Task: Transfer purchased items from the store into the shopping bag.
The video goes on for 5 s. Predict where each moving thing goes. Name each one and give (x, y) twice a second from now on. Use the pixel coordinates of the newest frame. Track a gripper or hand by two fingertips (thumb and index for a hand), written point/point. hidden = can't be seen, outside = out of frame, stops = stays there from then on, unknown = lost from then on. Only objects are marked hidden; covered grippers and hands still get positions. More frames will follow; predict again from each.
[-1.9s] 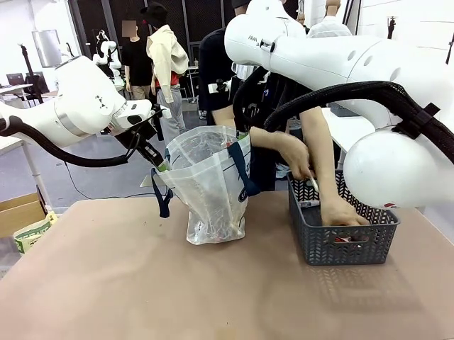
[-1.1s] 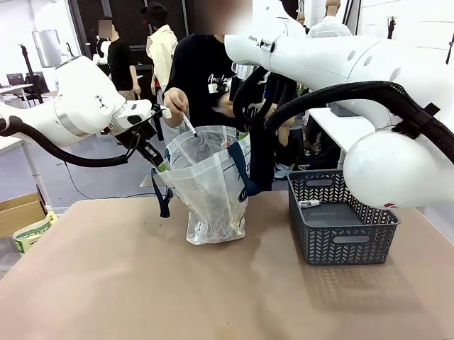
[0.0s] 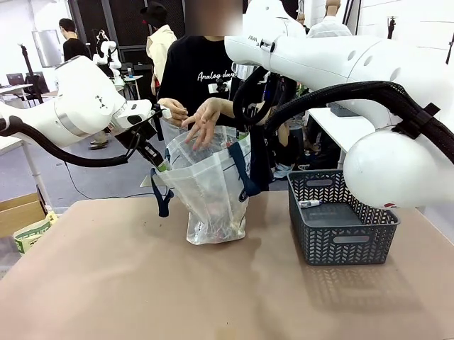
dark gray plastic basket: (340, 218) (340, 218) (340, 218) (340, 218) (340, 218) (340, 218) (340, 218) (341, 206) (335, 177) (335, 145) (339, 126)
hand on the left: (184, 117)/(188, 113) (199, 151)/(195, 159) outside outside outside outside outside outside (259, 162)/(255, 167) (284, 143)/(284, 150) (306, 123)/(310, 130)
hand on the right: (182, 124)/(186, 142) (223, 106)/(226, 117) (284, 178)/(289, 186) (289, 182)/(295, 190) (290, 183)/(296, 192) (298, 175)/(299, 185) (314, 169)/(314, 182) (318, 162)/(321, 174) (312, 142)/(316, 152) (305, 125)/(309, 132) (300, 115)/(305, 120)
robot's left gripper: (165, 172)/(165, 172) (165, 172)/(165, 172) (165, 172)/(165, 172) (165, 172)/(165, 172) (165, 172)/(165, 172) (165, 172)/(165, 172) (165, 172)/(165, 172) (165, 172)/(165, 172) (165, 172)/(165, 172) (165, 171)/(165, 171) (177, 162)/(177, 162)
robot's right gripper: (242, 143)/(242, 143) (242, 143)/(242, 143) (242, 143)/(242, 143) (242, 143)/(242, 143) (242, 143)/(242, 143) (242, 143)/(242, 143) (242, 143)/(242, 143) (242, 143)/(242, 143) (242, 143)/(242, 143) (242, 143)/(242, 143) (231, 139)/(231, 139)

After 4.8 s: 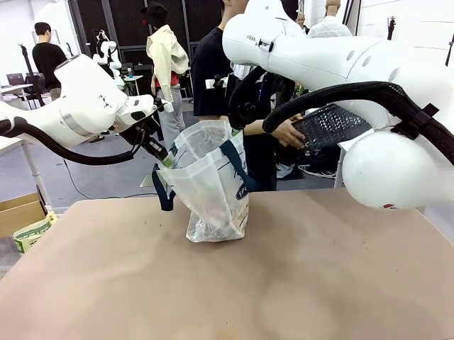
translucent shopping bag with navy handles: (211, 183) (214, 182) (214, 182) (216, 183) (217, 184) (218, 184) (220, 185) stops
dark gray plastic basket: (336, 125) (343, 126) (352, 123) (364, 122) (376, 125) (386, 127) hidden (406, 131) stops
hand on the left: (302, 129)/(305, 137) (311, 113)/(318, 119) (321, 112)/(330, 118) (330, 115)/(339, 124) (340, 120)/(349, 130) (351, 124)/(359, 132) outside outside outside outside outside
robot's left gripper: (169, 165)/(169, 165) (187, 160)/(187, 160) (190, 157)/(190, 156) (194, 156)/(194, 156) (200, 155)/(200, 154) (200, 155)/(200, 155) (204, 153)/(204, 153) (211, 153)/(210, 153) (213, 154)/(213, 154) (215, 153)/(215, 153) (219, 150)/(219, 150)
robot's right gripper: (237, 140)/(236, 141) (228, 141)/(228, 141) (226, 141)/(225, 141) (223, 143)/(222, 143) (217, 146)/(217, 146) (218, 146)/(217, 146) (216, 150)/(216, 150) (213, 149)/(212, 148) (214, 148)/(214, 148) stops

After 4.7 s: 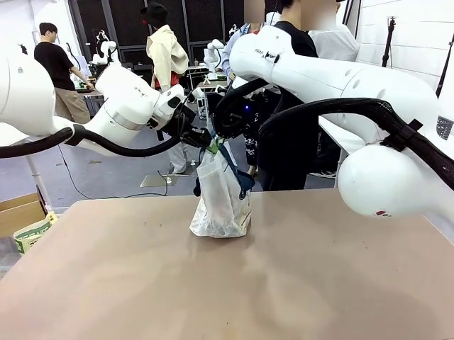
robot's left gripper: (217, 151)/(217, 151) (219, 151)/(218, 151) (220, 149)/(217, 150) (224, 144)/(215, 145) (224, 149)/(212, 152) (217, 141)/(203, 144) (201, 144)/(184, 146) (185, 143)/(165, 145) (190, 150)/(168, 157) (199, 152)/(179, 162) (212, 153)/(194, 162)

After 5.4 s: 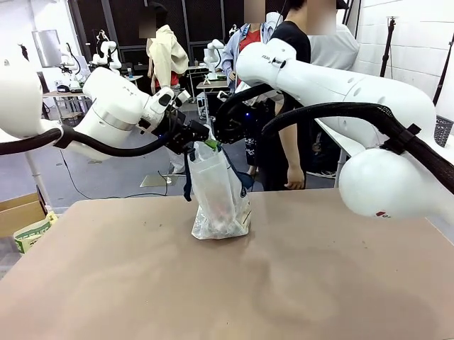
hand on the left: (302, 184)/(294, 189) (302, 184)/(294, 189) (296, 184)/(289, 189) (294, 185)/(288, 190) (294, 184)/(288, 191) (279, 184)/(272, 189) (260, 175)/(257, 180) (250, 165)/(251, 173) stops
robot's left gripper: (216, 147)/(199, 156) (222, 146)/(205, 155) (226, 145)/(210, 154) (228, 147)/(212, 156) (231, 154)/(214, 162) (229, 158)/(218, 162) (224, 159)/(220, 160) stops
robot's right gripper: (214, 152)/(213, 151) (214, 152)/(213, 152) (214, 152)/(213, 152) (213, 154)/(213, 153) (214, 154)/(214, 154) (214, 154)/(213, 154) (215, 153)/(215, 153) (215, 153)/(215, 153) (218, 153)/(213, 152) (230, 141)/(215, 135) (249, 122)/(233, 118)

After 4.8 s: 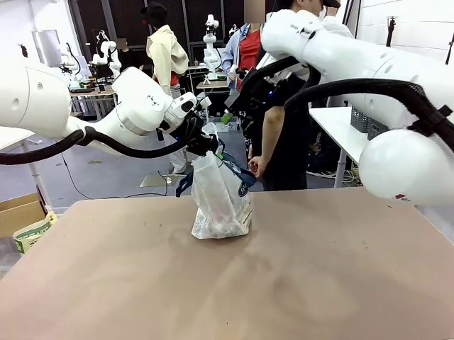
translucent shopping bag with navy handles: (221, 187) (221, 187) (221, 187) (220, 188) (218, 188) (204, 185) (179, 178) (142, 168) (103, 182) (60, 191) (50, 204)
robot's left gripper: (221, 161)/(221, 161) (221, 161)/(221, 161) (221, 161)/(221, 161) (221, 161)/(221, 161) (216, 160)/(216, 160) (210, 156)/(210, 156) (194, 143)/(193, 142) (147, 126)/(147, 126) (100, 139)/(100, 139) (67, 154)/(66, 153) (52, 167)/(51, 166)
robot's right gripper: (241, 130)/(223, 124) (253, 112)/(242, 113) (258, 108)/(246, 112) stops

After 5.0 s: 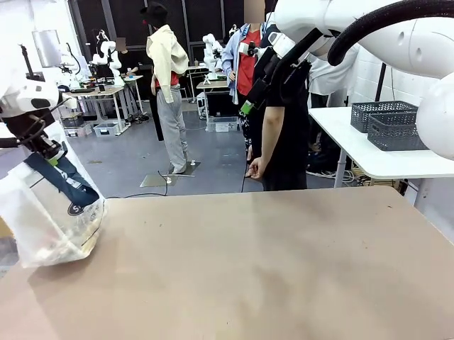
translucent shopping bag with navy handles: (50, 204) (47, 215) stops
hand on the left: (248, 170)/(245, 176) (248, 170)/(245, 176) (248, 170)/(245, 176) (248, 170)/(245, 176) (249, 170)/(246, 176) (250, 169)/(247, 176) (250, 169)/(246, 176) (251, 169)/(249, 176) (252, 169)/(252, 176) (253, 169)/(255, 176) (250, 169)/(248, 176)
robot's left gripper: (52, 167)/(51, 166) (46, 179)/(46, 178) (47, 183)/(47, 183) (47, 182)/(47, 182) (48, 183)/(46, 182) (52, 181)/(38, 176) (52, 168)/(27, 156) (52, 155)/(30, 142) (66, 149)/(54, 137) (79, 140)/(77, 128) (83, 138)/(81, 127)

